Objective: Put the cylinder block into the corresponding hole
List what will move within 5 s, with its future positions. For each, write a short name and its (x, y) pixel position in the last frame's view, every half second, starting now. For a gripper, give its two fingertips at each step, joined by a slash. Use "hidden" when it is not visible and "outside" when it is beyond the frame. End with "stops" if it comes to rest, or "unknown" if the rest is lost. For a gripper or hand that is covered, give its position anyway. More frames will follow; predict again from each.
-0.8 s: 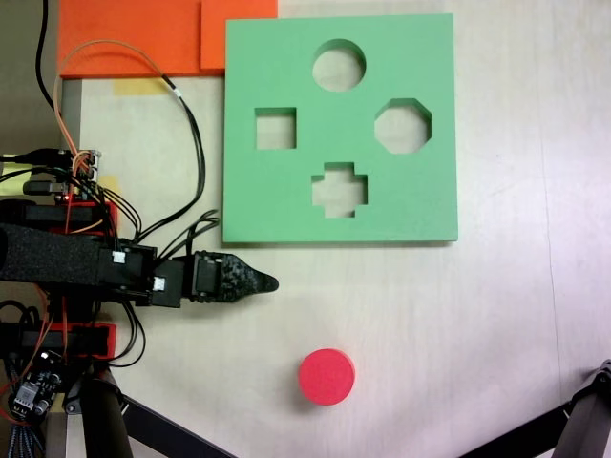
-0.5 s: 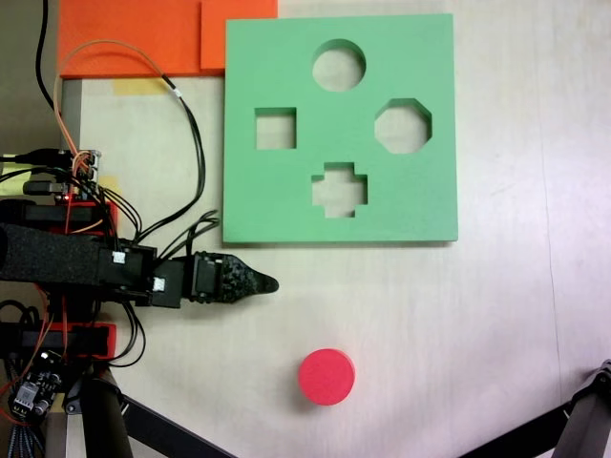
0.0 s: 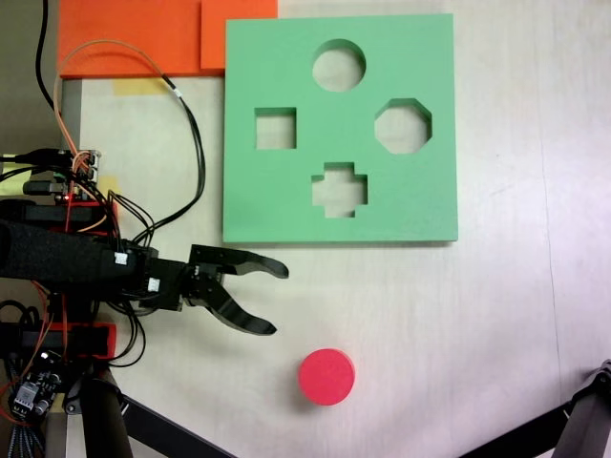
red cylinder block: (327, 377) (327, 377) (329, 382) (332, 387) (334, 392) (338, 393) (350, 318) (345, 180) (333, 99) (338, 78) (337, 47)
gripper: (283, 327)/(289, 287) (262, 371)/(280, 316) (286, 410)/(311, 360) (322, 422)/(345, 372) (336, 438)/(360, 387) (348, 445)/(371, 399) (360, 387)/(373, 334) (382, 182)/(359, 134) (373, 118)/(341, 79) (379, 97)/(345, 60) (381, 60)/(344, 26)

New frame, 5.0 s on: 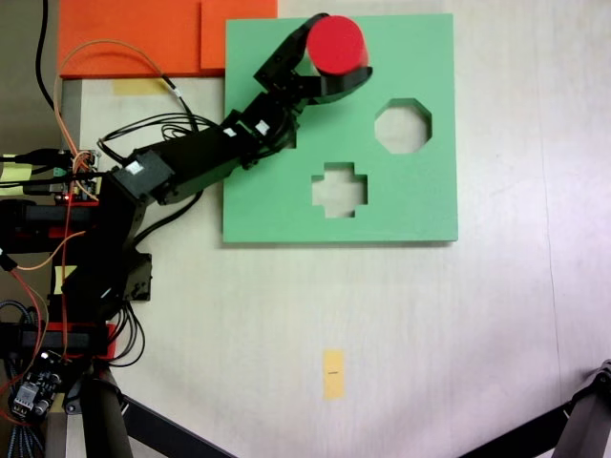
red cylinder block: (337, 47) (339, 46) (341, 45) (343, 45) (337, 47) (333, 54) (338, 52) (338, 55) (339, 58) stops
gripper: (381, 60)/(344, 26) (372, 54)/(335, 23) (376, 66)/(341, 35) (386, 59)/(351, 27) (378, 65)/(343, 34) (372, 71)/(337, 41) (380, 73)/(346, 43) (385, 79)/(348, 46) (378, 86)/(338, 51) (311, 116)/(275, 82) (296, 227)/(289, 224)

